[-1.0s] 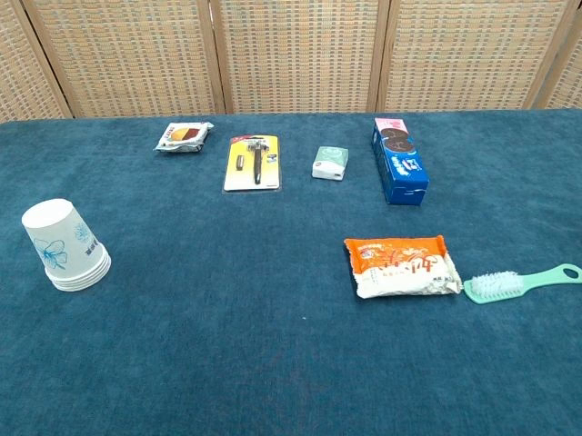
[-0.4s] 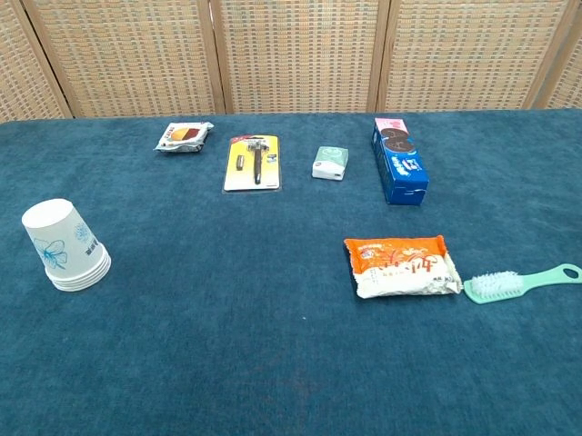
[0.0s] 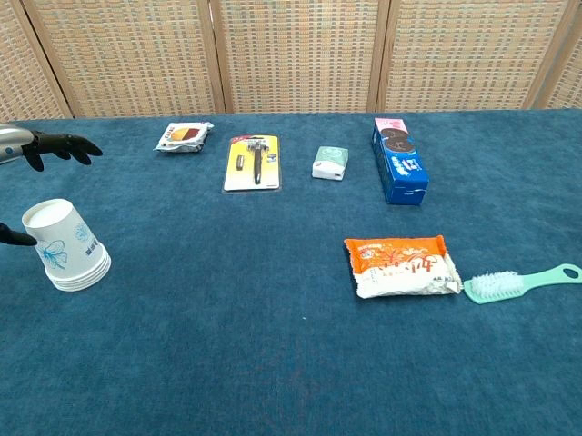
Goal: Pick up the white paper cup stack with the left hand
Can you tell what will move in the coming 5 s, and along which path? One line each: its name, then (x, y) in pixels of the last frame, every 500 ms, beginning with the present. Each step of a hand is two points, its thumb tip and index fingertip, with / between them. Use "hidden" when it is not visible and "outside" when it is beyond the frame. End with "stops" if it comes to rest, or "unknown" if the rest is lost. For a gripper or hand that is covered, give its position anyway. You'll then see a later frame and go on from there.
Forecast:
white paper cup with blue flower: (65, 242) (65, 242) (63, 243) (85, 189) (160, 118) (298, 65) (364, 75) (372, 85) (375, 94) (378, 93) (380, 96)
white paper cup stack: (69, 249) (69, 249) (66, 250) (92, 196) (172, 123) (314, 66) (380, 77) (388, 86) (390, 94) stops
left robot hand: (35, 242)/(101, 154) (35, 249)/(90, 186) (44, 251)/(73, 206) (62, 194)/(78, 150) (138, 118)/(140, 93) (278, 55)/(271, 69) (345, 62)/(334, 78) (352, 72)/(342, 89) (356, 86)/(346, 102) (357, 92)/(347, 106) (359, 96)/(349, 111)
right robot hand: outside outside outside outside outside outside (507, 68)/(491, 0) (454, 90)/(418, 26) (425, 74)/(406, 35) (423, 67)/(413, 49) (424, 73)/(416, 60)

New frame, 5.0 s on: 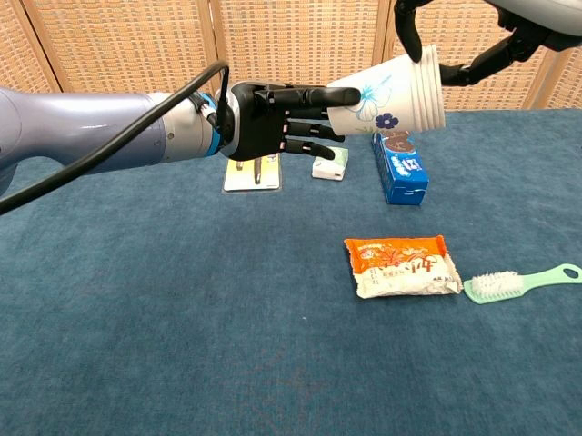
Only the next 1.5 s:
white paper cup with blue flower: (380, 96) (363, 95) (269, 98) (158, 158)
white paper cup stack: (394, 94) (417, 81) (458, 104) (466, 154)
left robot hand: (359, 96)/(349, 111) (342, 94)/(333, 110) (249, 94)/(243, 77) (138, 158)/(154, 124)
right robot hand: (424, 73)/(416, 60) (443, 61)/(436, 48) (497, 84)/(491, 74) (498, 137)/(493, 130)

